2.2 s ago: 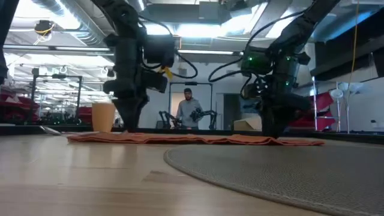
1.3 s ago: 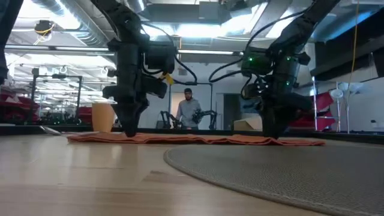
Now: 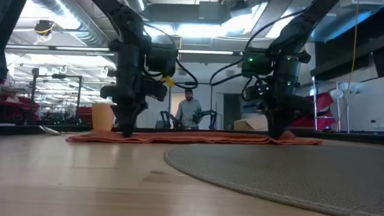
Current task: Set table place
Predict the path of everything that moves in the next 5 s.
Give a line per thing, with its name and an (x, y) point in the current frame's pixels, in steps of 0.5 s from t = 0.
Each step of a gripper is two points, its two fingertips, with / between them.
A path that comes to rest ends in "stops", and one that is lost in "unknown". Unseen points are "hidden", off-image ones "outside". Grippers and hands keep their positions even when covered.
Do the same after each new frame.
orange cloth napkin: (195, 138) (206, 134) (211, 132) (212, 132) (213, 132) (214, 132) (214, 132) (214, 132) (211, 130) (205, 116) (201, 89)
left gripper: (127, 137)/(129, 135) (122, 123)/(124, 121) (129, 115)/(131, 114) (131, 125)/(133, 123) (132, 132)/(134, 129) (136, 132)/(138, 129) (138, 132)/(141, 130) (136, 135)/(139, 132) (132, 136)/(135, 134) (138, 113)/(140, 111) (145, 75)/(147, 73)
right gripper: (275, 139)/(273, 137) (272, 125)/(270, 123) (266, 115)/(265, 113) (265, 113)/(264, 111) (266, 113)/(265, 111) (266, 113)/(265, 111) (266, 113)/(265, 111) (266, 113)/(265, 111) (266, 113)/(265, 111) (266, 96)/(265, 93) (267, 67)/(266, 65)

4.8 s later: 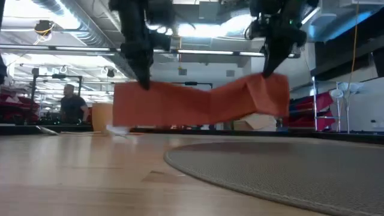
orange cloth napkin: (200, 104) (202, 65) (215, 56) (213, 31) (222, 30) (225, 65) (216, 72) (231, 113) (222, 119) (207, 127) (192, 135)
left gripper: (146, 89)/(148, 88) (145, 53)/(146, 51) (139, 40)/(140, 38) (118, 2)/(121, 2) outside (89, 19)/(96, 19) (81, 25)/(90, 26) (95, 104)/(99, 102) (89, 119)/(93, 116) stops
right gripper: (265, 78)/(264, 76) (270, 50)/(269, 48) (296, 35)/(295, 34) (310, 8)/(307, 7) (346, 5)/(342, 4) (373, 37)/(368, 37) (369, 29)/(364, 29) (349, 63)/(346, 61) (329, 85)/(327, 83) (317, 92)/(314, 90) (304, 99)/(301, 97)

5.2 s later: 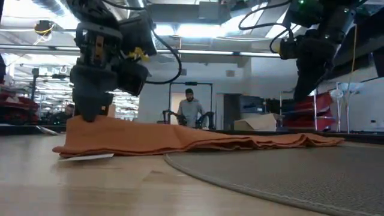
orange cloth napkin: (186, 139) (179, 136) (172, 135) (175, 138) (177, 140) (177, 140) (177, 140) (177, 140) (153, 136) (137, 127) (178, 109)
left gripper: (89, 122)/(92, 119) (92, 109)/(95, 107) (82, 107)/(85, 106) (81, 111)/(88, 111) (93, 107)/(106, 107) (95, 111)/(108, 105) (89, 122)/(103, 112) (82, 131)/(100, 120) (70, 111)/(84, 106) (74, 74)/(83, 75) (140, 13)/(143, 18)
right gripper: (299, 102)/(295, 100) (295, 102)/(292, 99) (295, 102)/(292, 99) (295, 102)/(292, 99) (296, 103)/(292, 100) (293, 105)/(290, 102) stops

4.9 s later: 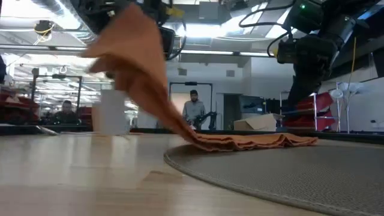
orange cloth napkin: (171, 108) (207, 111) (222, 113) (234, 115) (237, 117) (249, 118) (253, 122) (257, 125) stops
left gripper: (131, 8)/(135, 13) (178, 32)/(177, 36) (206, 44)/(205, 48) (229, 56)/(228, 59) (234, 62)/(233, 66) (255, 65)/(254, 69) (263, 80)/(263, 83) (261, 91)/(260, 94) (264, 89)/(263, 94) (268, 83)/(263, 94) (259, 69)/(251, 81)
right gripper: (291, 106)/(288, 103) (289, 106)/(286, 103) (278, 92)/(275, 87) (267, 72)/(264, 65) (259, 36)/(257, 28) (261, 34)/(258, 27) (261, 35)/(259, 27) (261, 35)/(258, 27) (259, 34)/(257, 26) (259, 34)/(257, 26) (262, 35)/(260, 27)

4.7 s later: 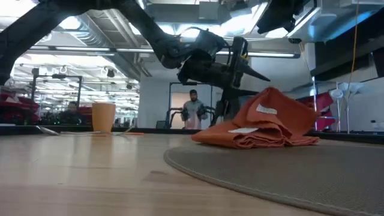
orange cloth napkin: (260, 124) (259, 128) (258, 133) (257, 136) stops
left gripper: (270, 81)/(263, 94) (252, 61)/(244, 73) (233, 42)/(225, 52) (212, 26)/(204, 34) (181, 22)/(173, 31) (150, 19)/(143, 27) (131, 23)/(119, 35) (135, 25)/(105, 42) (137, 27)/(102, 44) (136, 30)/(101, 45) (135, 32)/(101, 45)
right gripper: (259, 34)/(257, 26) (264, 35)/(262, 28) (269, 37)/(267, 30) (272, 39)/(270, 33) (272, 44)/(270, 39) (271, 49)/(269, 45) (252, 78)/(248, 72) (257, 93)/(254, 89) (262, 112)/(259, 109) (265, 119)/(262, 116) (269, 123)/(265, 120)

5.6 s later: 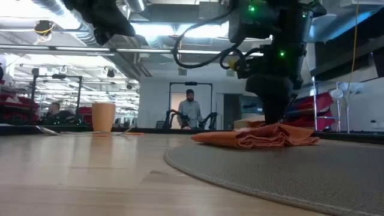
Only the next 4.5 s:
orange cloth napkin: (257, 136) (255, 136) (253, 135) (254, 132) (258, 127) (262, 126) (266, 130) (266, 131) (265, 135) (265, 137)
round grey-brown placemat: (300, 172) (297, 173) (294, 175) stops
right gripper: (272, 128)/(269, 125) (267, 131)/(268, 128) (261, 134)/(268, 131) (261, 125)/(268, 122) (264, 108)/(269, 105) (277, 108)/(280, 106) (295, 121)/(299, 121) (290, 119)/(297, 122) (300, 113)/(311, 117) (287, 101)/(294, 106)

